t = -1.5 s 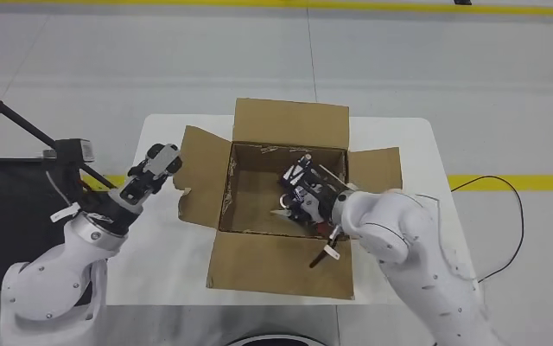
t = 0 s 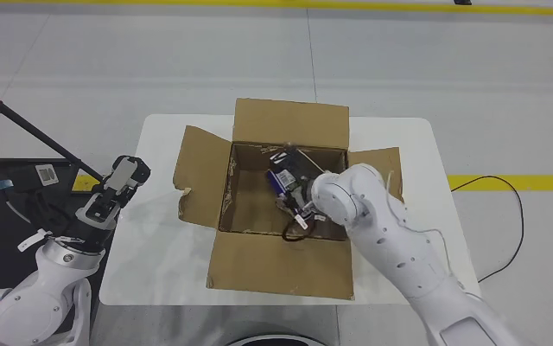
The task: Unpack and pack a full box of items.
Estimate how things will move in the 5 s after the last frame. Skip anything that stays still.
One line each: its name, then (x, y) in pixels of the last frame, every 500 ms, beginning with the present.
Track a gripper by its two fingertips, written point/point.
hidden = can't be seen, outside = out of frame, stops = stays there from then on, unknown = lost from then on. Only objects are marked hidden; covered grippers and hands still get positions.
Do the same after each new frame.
blue spray can with red cap: (292, 197) (301, 175) (309, 153) (348, 167) (395, 190) (419, 207) (416, 208) (414, 207) (409, 206) hidden hidden
robot's right gripper: (277, 200)/(297, 186) (276, 171)/(300, 154) (280, 168)/(303, 152) (404, 116)/(431, 118) (416, 182)/(437, 186) (405, 200)/(425, 204) (401, 202)/(422, 206) (398, 195)/(432, 202) (408, 175)/(452, 181) (372, 125)/(423, 119) (299, 176)/(323, 161)

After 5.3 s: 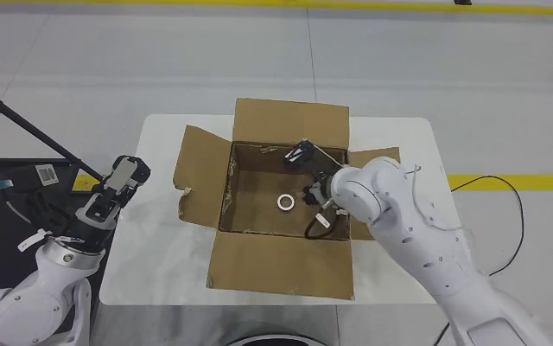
metal flange hub: (313, 195) (312, 195) (312, 194) (310, 195) (304, 199) (299, 202) (296, 200) (293, 194) (301, 172) (347, 149) (399, 139)
robot's right gripper: (294, 198)/(318, 178) (299, 199)/(321, 183) (302, 200)/(319, 187) (307, 198)/(312, 194) (297, 207)/(307, 199) (288, 208)/(304, 195) (290, 205)/(299, 198) (285, 193)/(291, 188) (291, 169)/(298, 163) (313, 144)/(317, 139) (403, 131)/(412, 129)

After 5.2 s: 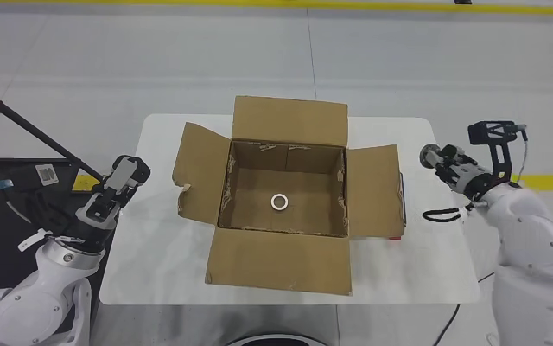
metal flange hub: (429, 157) (431, 190) (431, 204) (430, 206) (430, 206) (430, 206) (430, 206) (430, 206) (430, 206) hidden (430, 206)
silver metal ring: (279, 202) (279, 202) (279, 202) (279, 202) (279, 202) (279, 202) (279, 202) (280, 202) (273, 193) (305, 175) (415, 173)
robot's right gripper: (428, 152)/(437, 151) (429, 192)/(438, 193) (425, 198)/(442, 200) (429, 164)/(462, 167) (305, 164)/(346, 135) (265, 204)/(287, 183) (273, 203)/(289, 188) (282, 199)/(284, 198) (275, 186)/(275, 186) (291, 173)/(292, 173) (439, 165)/(440, 164)

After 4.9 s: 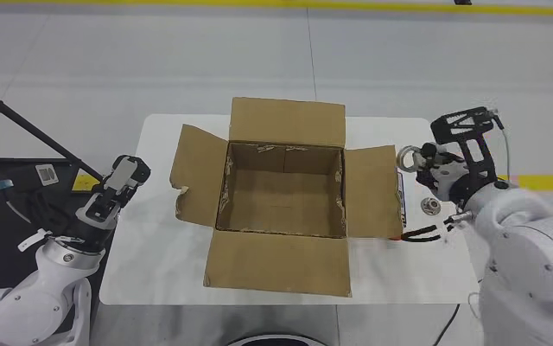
silver metal ring: (409, 159) (439, 229) (429, 237) (429, 239) (429, 236) (429, 237) (429, 237) (435, 228) (420, 139) (314, 179) (269, 198)
robot's right gripper: (415, 153)/(416, 152) (446, 227)/(447, 227) (435, 237)/(435, 237) (425, 235)/(443, 238) (429, 223)/(460, 228) (429, 231)/(455, 236) (425, 234)/(446, 238) (439, 227)/(440, 227) (425, 134)/(426, 134) (287, 163)/(287, 162) (270, 195)/(271, 194)

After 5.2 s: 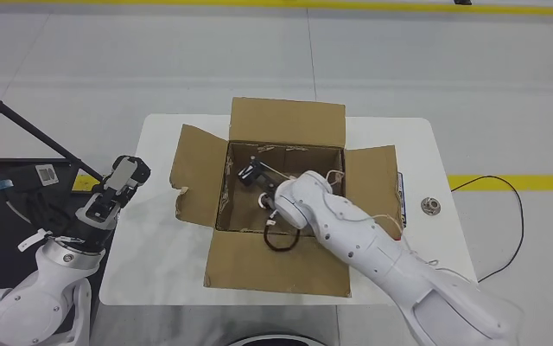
metal flange hub: (430, 206) (430, 206) (430, 206) (430, 206) (430, 206) (430, 206) (430, 206) (430, 206) (432, 202) (436, 187) (395, 128)
robot's right gripper: (268, 196)/(271, 192) (262, 197)/(275, 185) (278, 190)/(312, 166) (429, 159)/(490, 164) (427, 193)/(468, 200) (426, 197)/(448, 200) (423, 199)/(446, 204) (422, 200)/(442, 204) (425, 202)/(437, 204) (434, 181)/(443, 183) (391, 124)/(401, 122)

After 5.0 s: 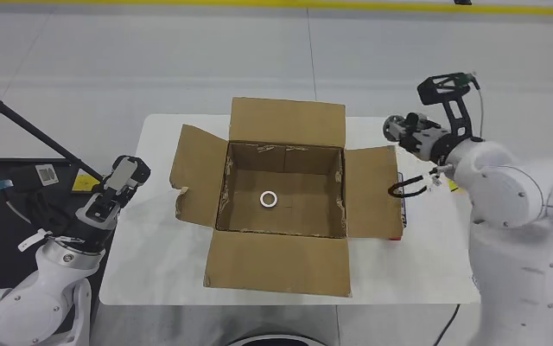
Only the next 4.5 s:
blue spray can with red cap: (394, 205) hidden hidden (394, 205) (394, 205) (394, 205) (394, 205) (394, 205) (394, 205) (415, 177)
metal flange hub: (395, 128) (302, 179) (303, 189) (303, 200) stops
robot's right gripper: (391, 124)/(401, 122) (298, 179)/(305, 173) (295, 196)/(302, 191) (296, 202)/(309, 193) (289, 191)/(321, 170) (407, 160)/(469, 161) (392, 206)/(438, 209) (375, 210)/(410, 213) (375, 216)/(406, 217) (393, 196)/(416, 199)

